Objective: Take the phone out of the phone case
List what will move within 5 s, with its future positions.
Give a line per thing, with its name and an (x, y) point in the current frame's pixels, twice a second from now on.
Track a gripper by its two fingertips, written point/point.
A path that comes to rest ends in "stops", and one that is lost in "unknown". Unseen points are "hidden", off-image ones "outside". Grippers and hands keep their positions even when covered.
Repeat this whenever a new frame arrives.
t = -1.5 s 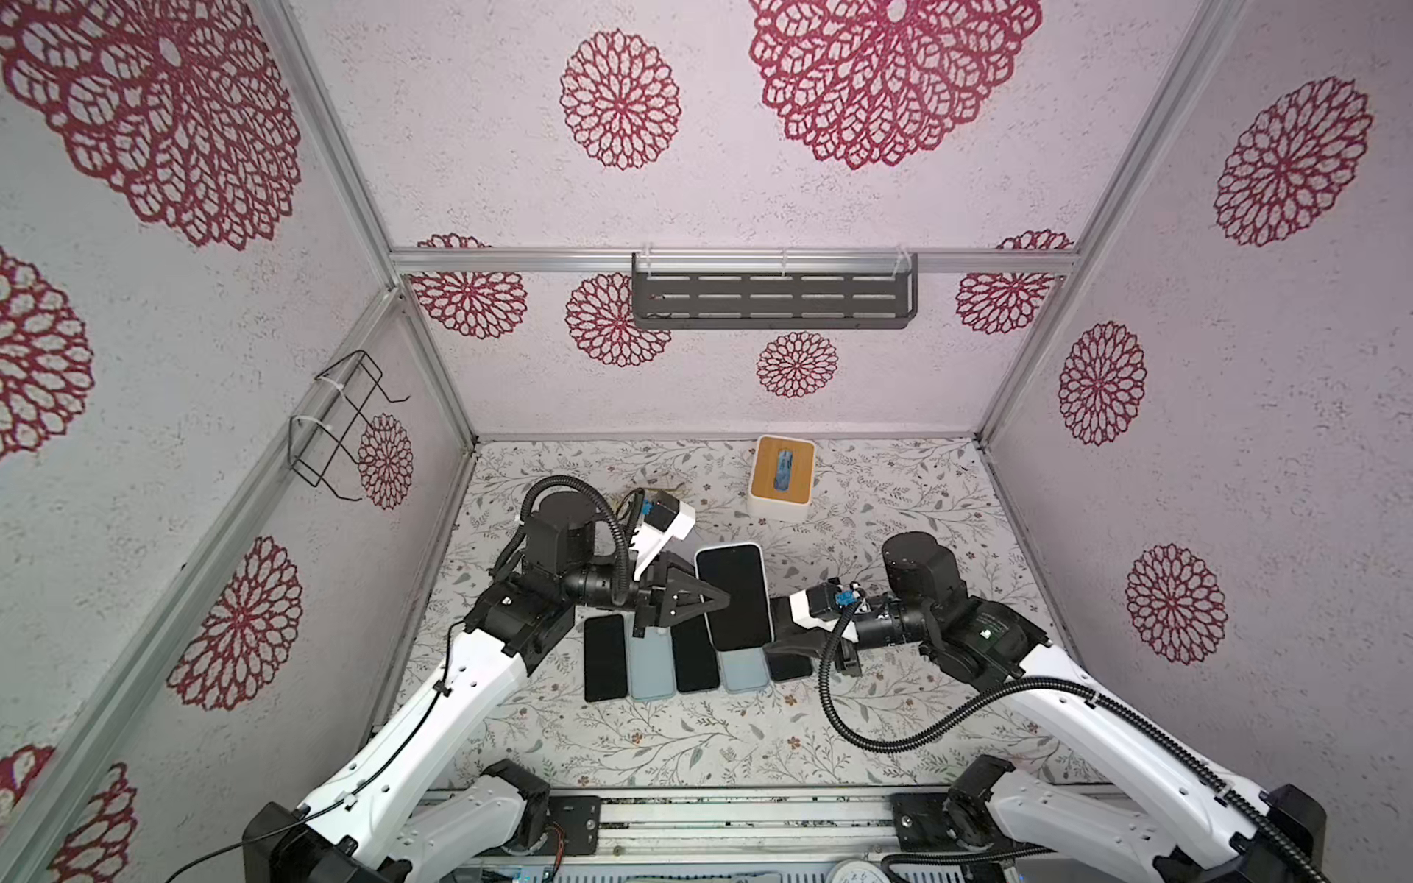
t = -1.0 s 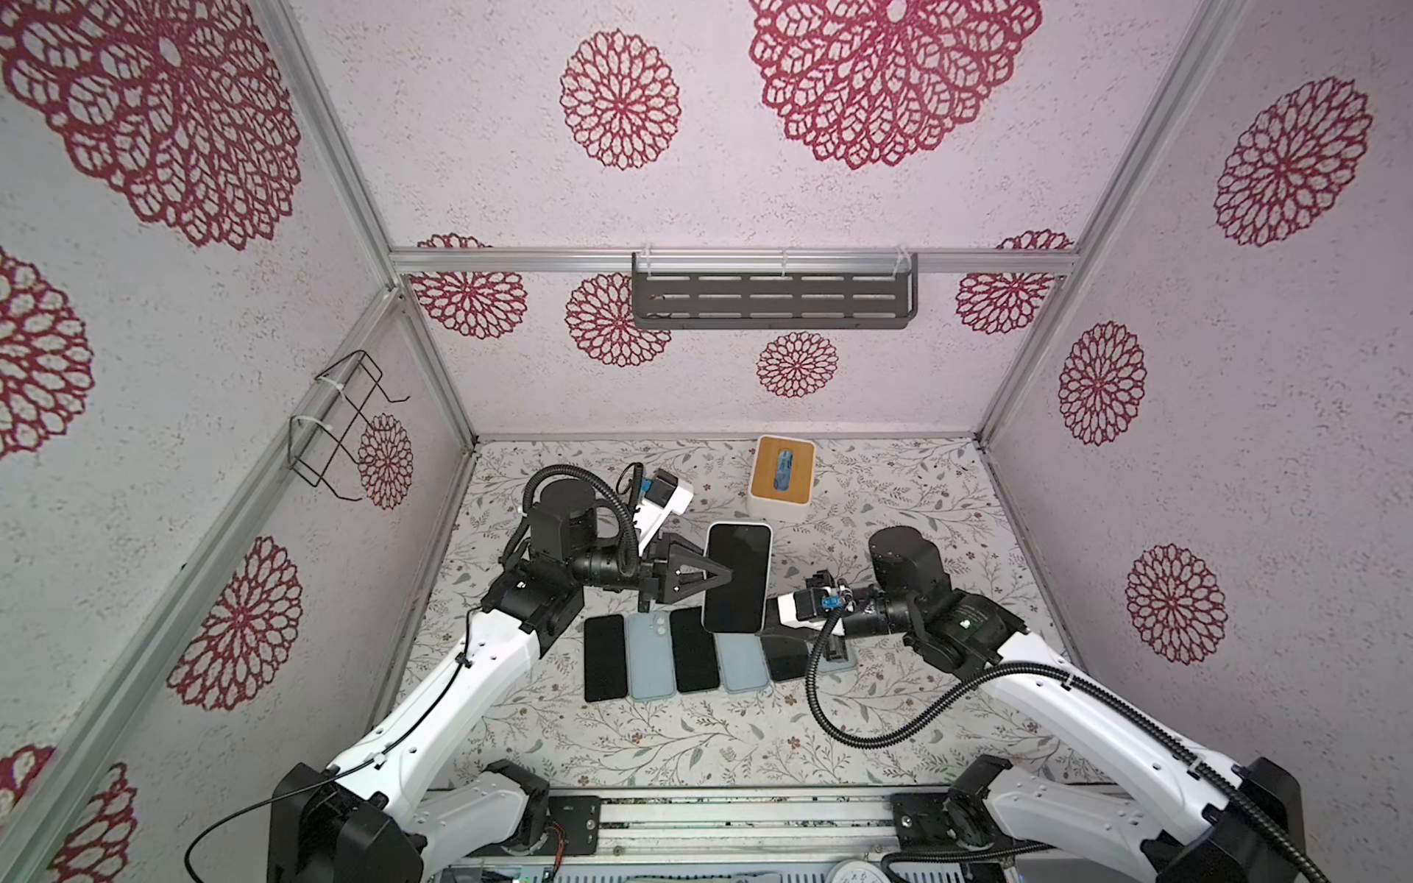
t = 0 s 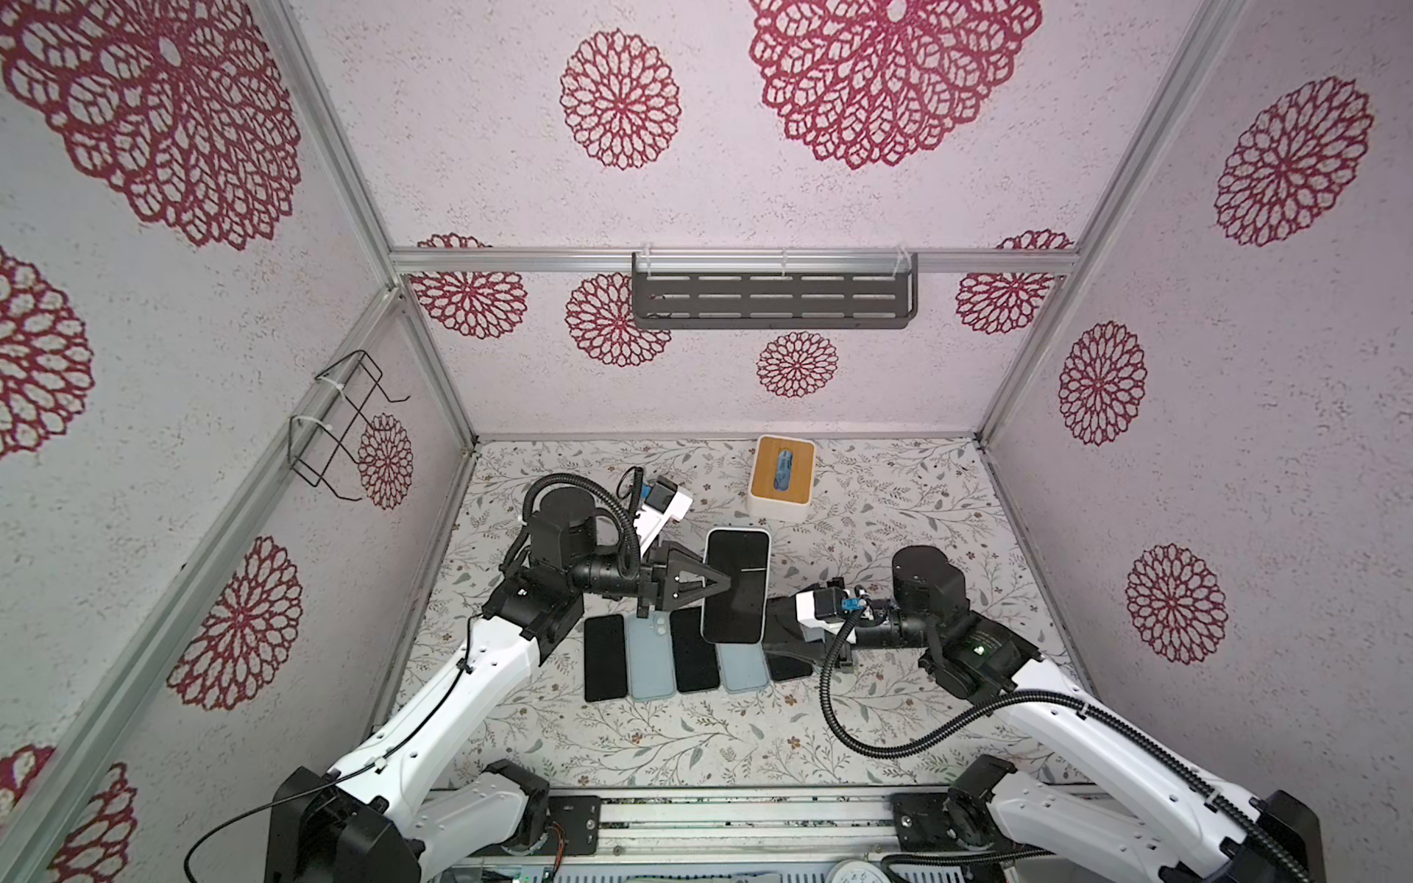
black phone: (735, 585) (734, 585) (733, 585) (736, 581) (741, 573) (737, 552) (742, 533) (748, 526) stops
light blue phone case: (735, 585) (734, 585) (733, 585) (736, 581) (741, 573) (737, 552) (742, 533) (748, 526) stops
robot's left gripper: (728, 581)/(728, 585) (727, 581)/(727, 585) (727, 581)/(727, 585) (727, 580)/(727, 585) (737, 567)/(737, 570) (729, 552)/(729, 554) (733, 519)/(734, 517) stops
robot's right gripper: (766, 648)/(764, 612) (759, 644)/(756, 611) (754, 641)/(752, 623) (753, 643)/(751, 633) (740, 624)/(739, 617) (765, 626)/(772, 589) (787, 582)/(799, 570) (783, 572)/(789, 566) (788, 579)/(791, 572) (782, 584)/(784, 577) (778, 583)/(778, 576)

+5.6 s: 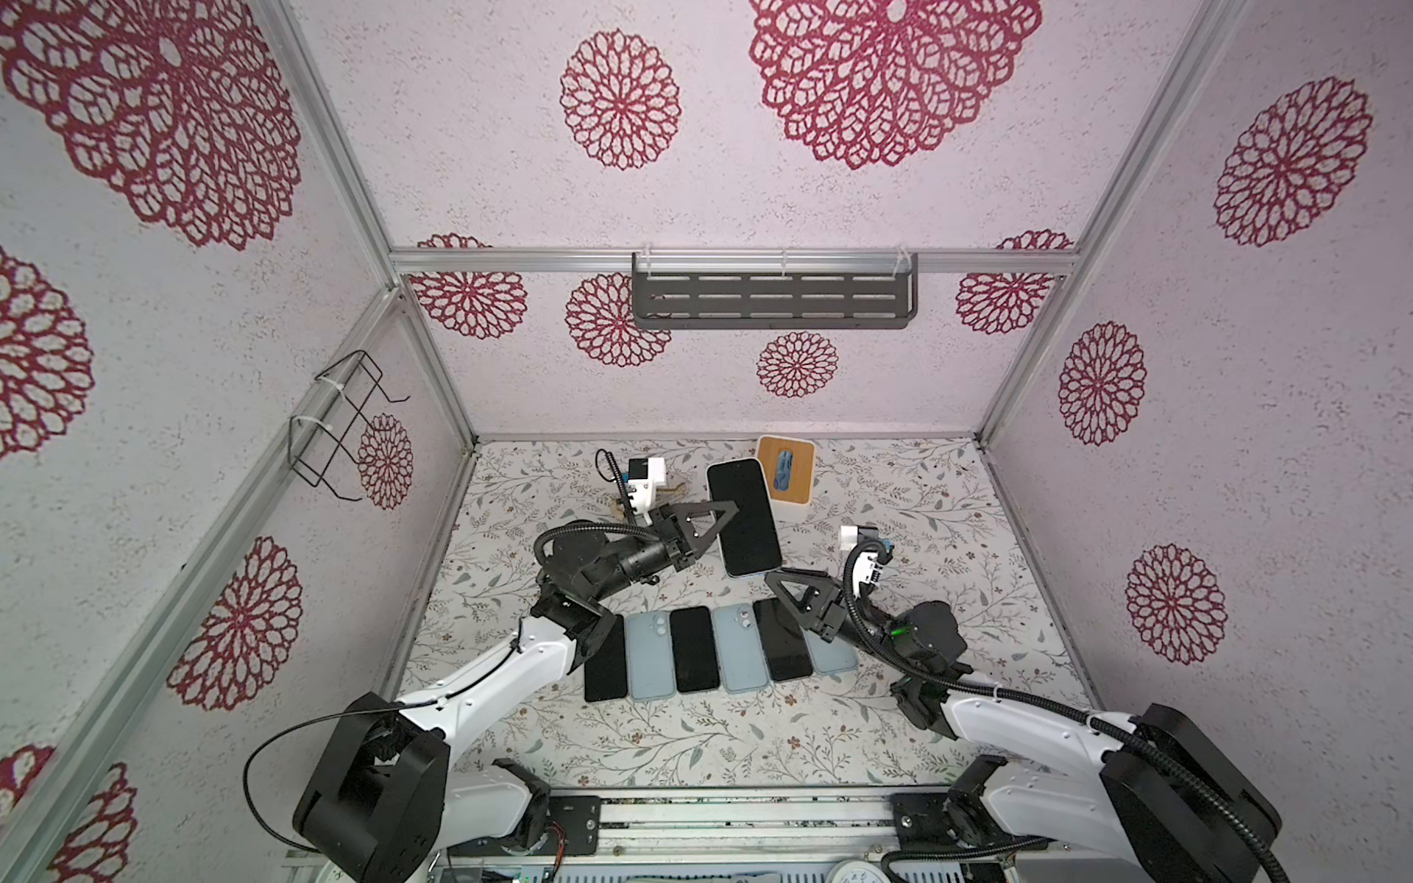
black phone: (744, 517) (753, 523) (768, 534) (780, 558) (792, 582) hidden hidden hidden hidden (826, 583) hidden
light blue phone case: (744, 517) (753, 523) (768, 534) (787, 564) (806, 594) (820, 605) (833, 611) (835, 611) (835, 609) (873, 581) (972, 527)
robot's left gripper: (736, 512)/(736, 510) (744, 518)/(745, 516) (767, 548)/(773, 539) (766, 553)/(787, 545) (762, 571)/(792, 569) (792, 601)/(829, 622) (791, 599)/(825, 624) (791, 603)/(812, 618) (794, 607)/(800, 612) (788, 597)/(794, 600) (811, 591)/(816, 595)
robot's right gripper: (769, 575)/(768, 570) (769, 572)/(769, 572) (785, 581)/(784, 581) (799, 603)/(799, 603) (806, 622)/(807, 622) (808, 626)/(809, 627) (807, 628)/(808, 629) (806, 629)/(807, 630) (809, 631)/(810, 632) (873, 600)/(877, 602) (966, 560)/(971, 563)

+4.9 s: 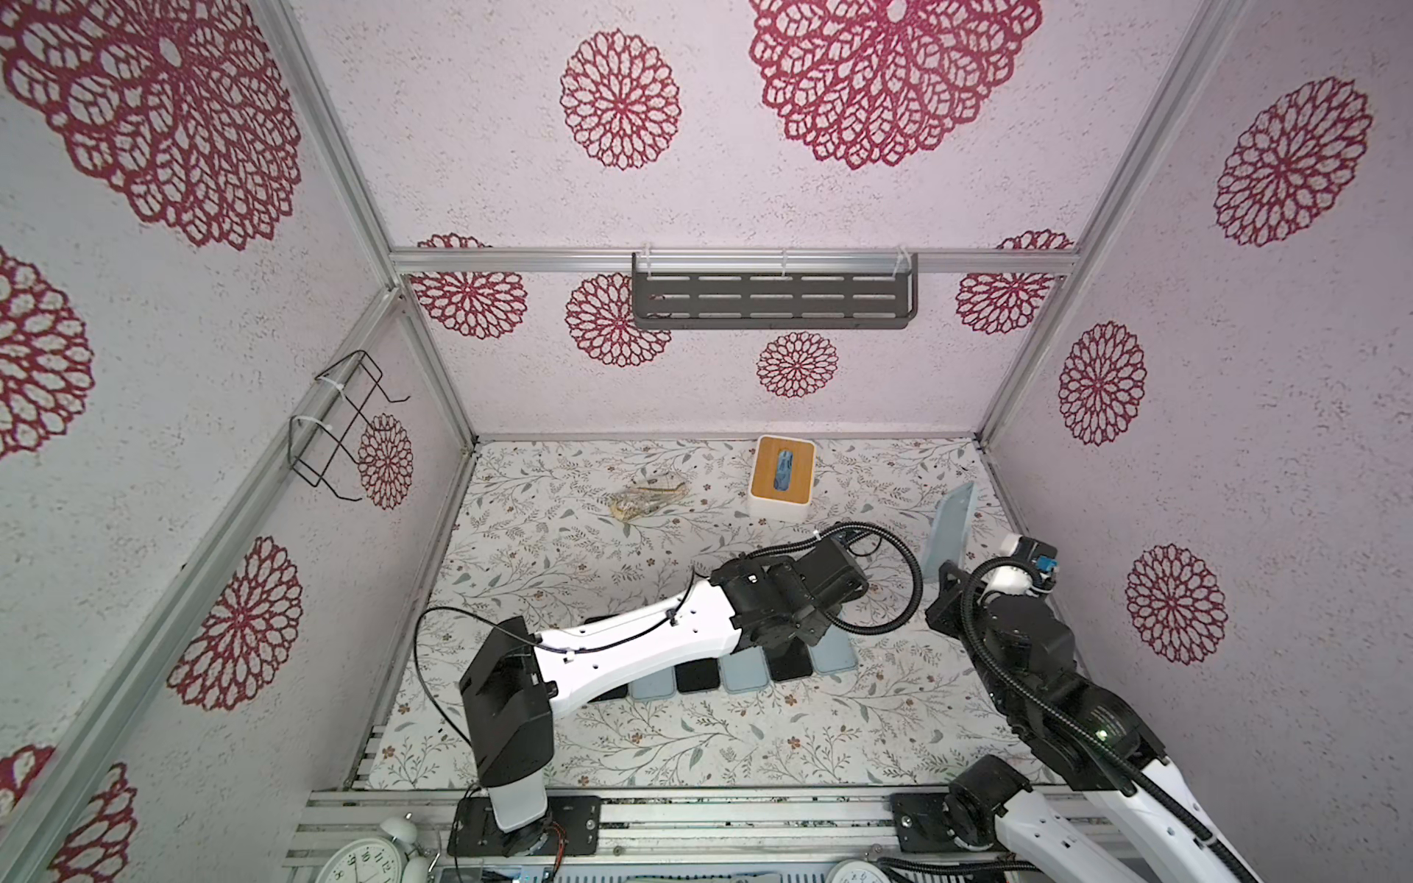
light blue phone case: (949, 532) (1064, 506) (1089, 498) (1083, 504) (1054, 528) (940, 574) (887, 609) (867, 615) (848, 615) (836, 617) (954, 554)
black phone: (605, 658) (605, 658) (605, 658) (605, 658) (605, 658) (605, 658) (605, 658) (605, 658) (596, 657) (557, 651) (550, 651)
light blue phone case: (649, 656) hidden hidden (649, 656) (649, 656) (649, 656) (649, 656) (649, 656) (640, 654) (601, 649) (594, 649)
black phone: (693, 649) (693, 649) (693, 649) (693, 649) (693, 649) (693, 649) (693, 649) (693, 649) (684, 648) (645, 645) (638, 645)
light blue phone case: (740, 647) (740, 647) (740, 647) (740, 647) (740, 647) (740, 647) (740, 647) (739, 647) (728, 646) (690, 645) (682, 645)
black phone: (782, 638) (782, 638) (782, 638) (782, 638) (782, 638) (782, 638) (782, 638) (781, 638) (771, 638) (734, 640) (726, 640)
light blue phone case: (826, 634) (826, 634) (826, 634) (826, 634) (826, 634) (826, 634) (826, 634) (825, 634) (815, 636) (778, 638) (771, 638)
robot's left gripper: (805, 592)/(810, 596) (831, 590)/(835, 594) (841, 581)/(845, 585) (858, 599)/(861, 604) (837, 598)/(841, 602) (773, 549)/(778, 553) (763, 555)/(768, 559) (767, 553)/(773, 557) (768, 554)/(774, 558) (768, 555)/(774, 558) (791, 566)/(796, 569)
robot's right gripper: (943, 568)/(948, 570) (1059, 545)/(1065, 548) (1064, 545)/(1070, 548) (1052, 545)/(1058, 548) (1051, 573)/(1057, 576) (927, 615)/(932, 617) (890, 646)/(895, 648) (874, 648)/(879, 649) (858, 648)/(862, 649) (814, 650)/(817, 650) (940, 601)/(945, 603)

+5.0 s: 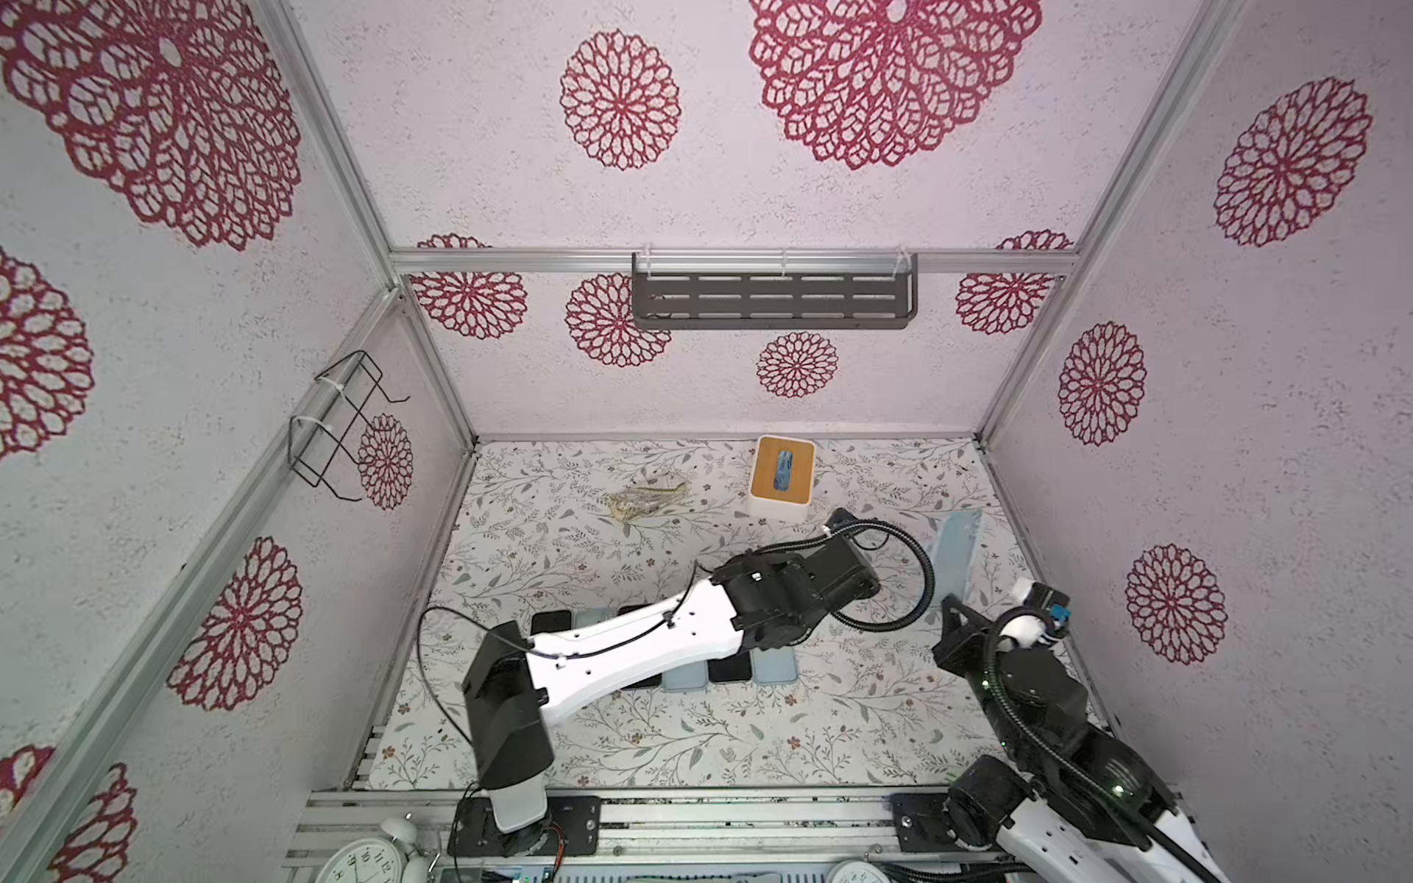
light blue phone case: (954, 554) (1040, 546) (1026, 553) (1039, 549) (1031, 548) (1008, 558) (941, 590) (854, 617) stops
robot's left gripper: (791, 566)/(796, 569) (812, 594)/(816, 598) (821, 609)/(824, 614) (829, 637)/(834, 647) (830, 654)/(839, 671) (824, 633)/(847, 670) (684, 564)/(744, 592) (589, 563)/(660, 576) (583, 573)/(653, 587) (586, 586)/(655, 598) (558, 604)/(621, 598)
robot's right gripper: (940, 601)/(945, 603) (1025, 594)/(1030, 596) (1011, 601)/(1016, 603) (1025, 597)/(1031, 599) (1022, 594)/(1028, 596) (996, 606)/(1002, 607) (913, 630)/(917, 631) (863, 650)/(868, 651) (864, 658)/(868, 659) (856, 671)/(878, 678) (868, 621)/(922, 634)

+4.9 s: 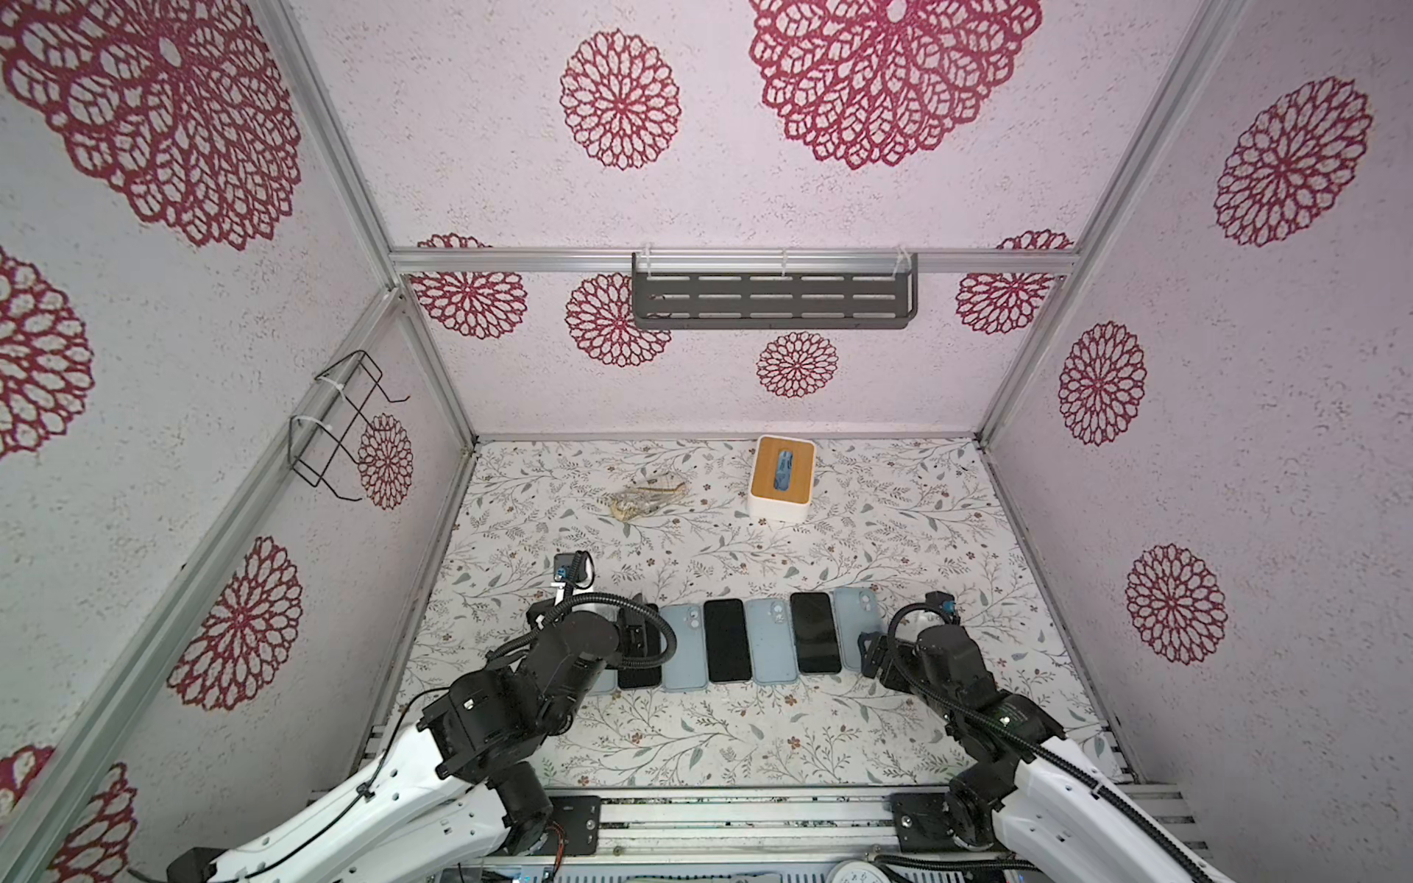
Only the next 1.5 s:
robot's left gripper: (575, 599)/(641, 600) (459, 612)/(517, 581) (498, 569)/(551, 558) (488, 544)/(541, 533)
robot's right gripper: (861, 640)/(909, 654) (920, 582)/(980, 598) (909, 582)/(968, 588) (927, 552)/(985, 565)

